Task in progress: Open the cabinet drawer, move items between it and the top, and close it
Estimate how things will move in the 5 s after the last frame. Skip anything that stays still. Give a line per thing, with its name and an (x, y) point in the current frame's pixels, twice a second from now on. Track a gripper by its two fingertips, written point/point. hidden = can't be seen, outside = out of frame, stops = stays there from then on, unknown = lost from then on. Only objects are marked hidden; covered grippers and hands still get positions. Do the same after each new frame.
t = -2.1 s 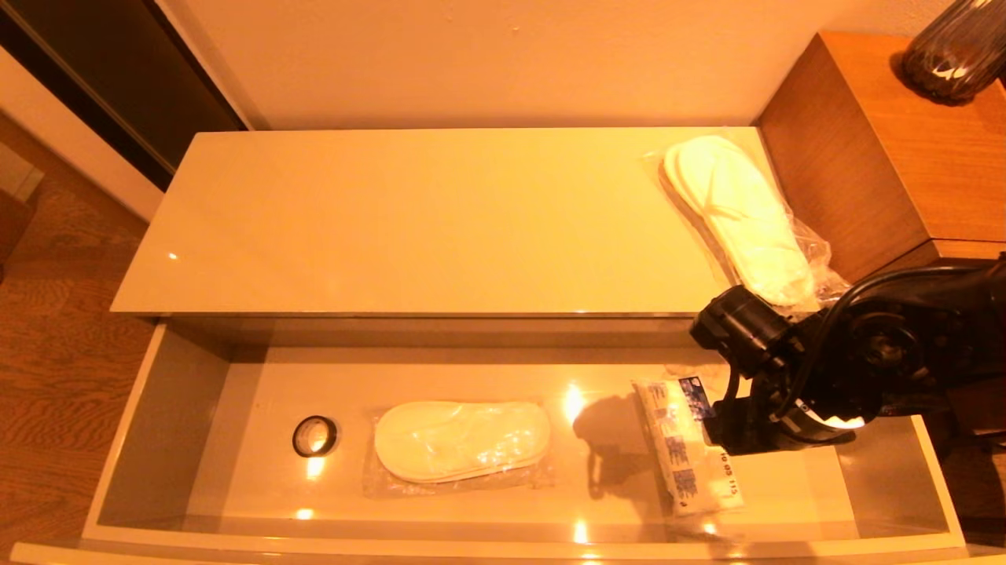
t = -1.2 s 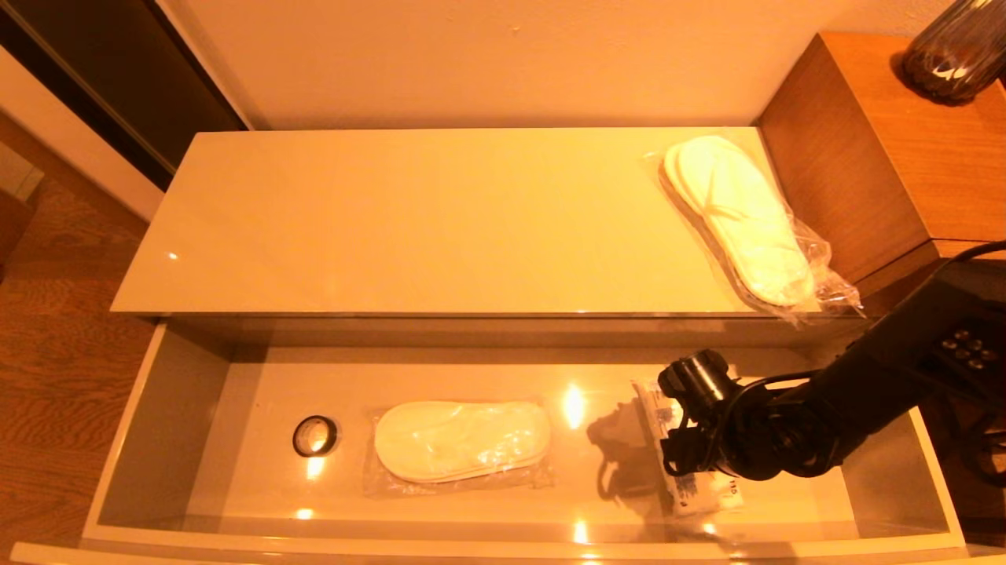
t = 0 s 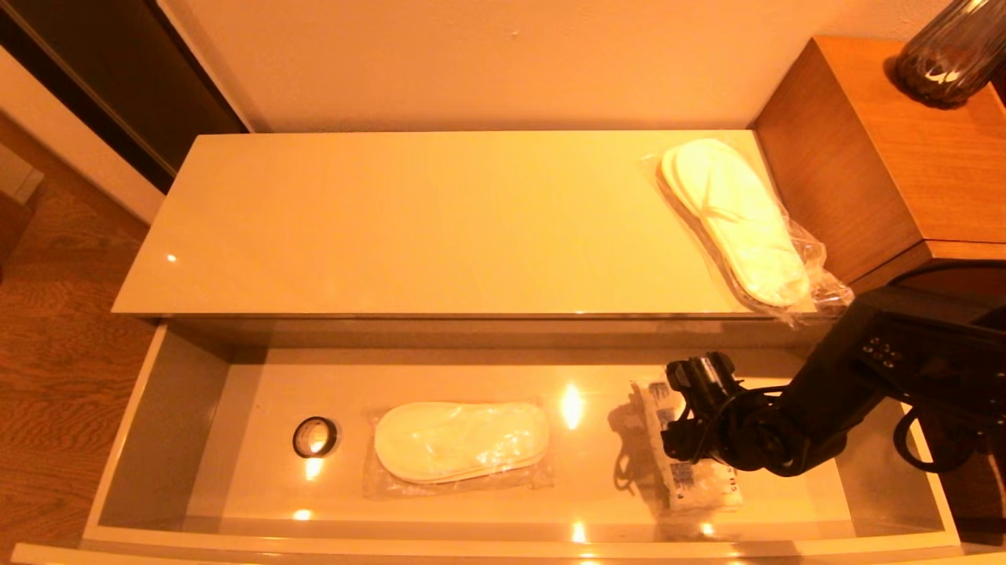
white and blue printed packet: (687, 444) (689, 443) (689, 441) (691, 441) (700, 438) (712, 432) (729, 431) (770, 432) (784, 365) (732, 299) (658, 240)
white slippers in plastic wrap: (739, 223) (739, 223) (739, 223) (739, 223) (739, 223) (739, 223) (739, 223) (739, 223) (742, 218) (726, 202) (701, 183)
black robot gripper: (666, 450)/(707, 449) (673, 445)/(707, 444) (669, 437)/(714, 435) (661, 437)/(709, 433) (674, 432)/(702, 427) (690, 422)/(713, 416) (709, 416)/(729, 410) (749, 412)/(769, 406) (771, 342)/(789, 336) (716, 287)/(734, 279) (635, 244)/(655, 234)

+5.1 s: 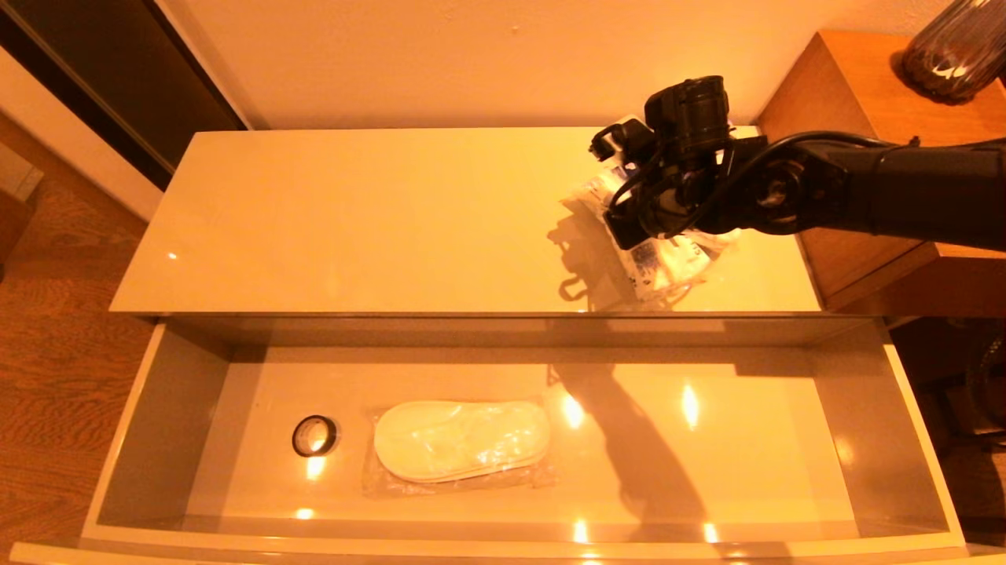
white and blue printed packet: (648, 232) (655, 240) (660, 246) stops
black robot gripper: (624, 239)/(644, 228) (638, 235)/(668, 219) (654, 229)/(692, 208) (725, 225)/(765, 204) (846, 235)/(890, 215) outside outside outside outside outside outside

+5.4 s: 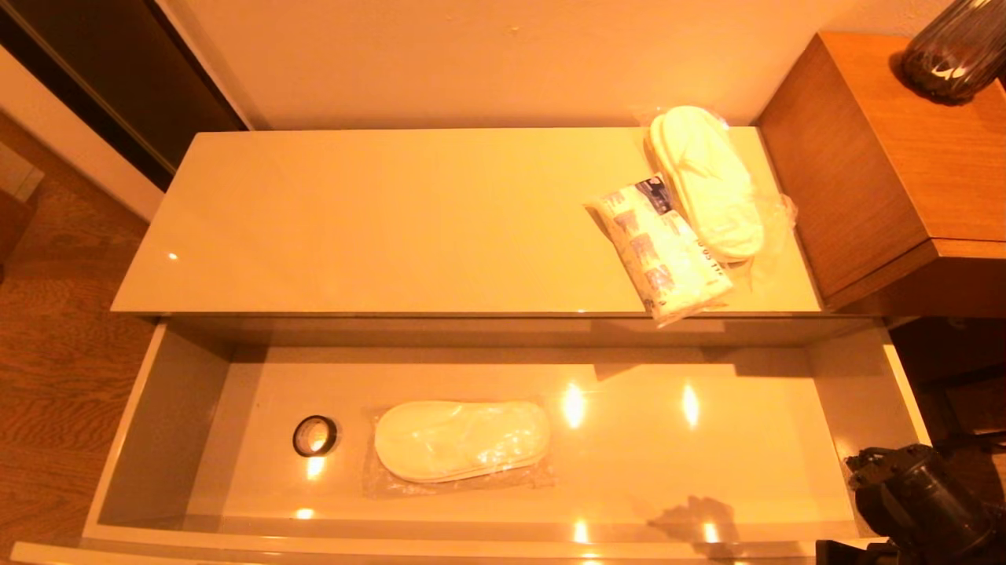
glossy white cabinet drawer: (519, 446) (519, 446) (519, 446) (519, 446) (519, 446) (519, 446) (519, 446) (519, 392) (521, 363) (522, 355) (522, 355)
black robot gripper: (819, 556)/(849, 551) (822, 544)/(839, 520) (858, 558)/(871, 547) (820, 563)/(836, 560) (807, 563)/(823, 560) (787, 563)/(802, 558) (777, 556)/(789, 543) (772, 481)/(785, 462) (840, 410)/(851, 391) (856, 403)/(866, 384) (817, 389)/(827, 370)

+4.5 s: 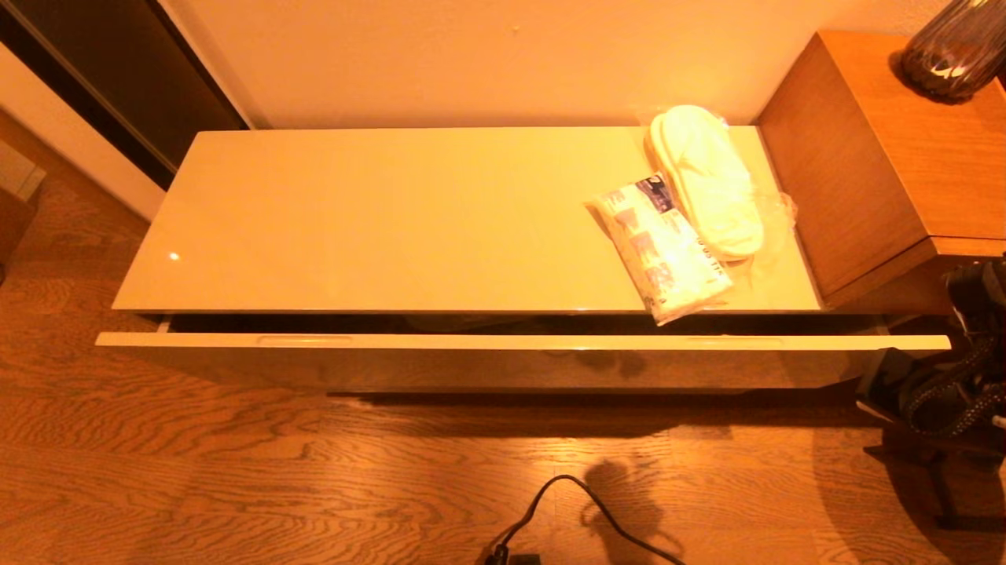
black robot gripper: (858, 403)/(868, 385) (822, 391)/(831, 373) (767, 350)/(778, 333) (746, 321)/(757, 305) (744, 312)/(754, 297) outside outside outside outside outside outside

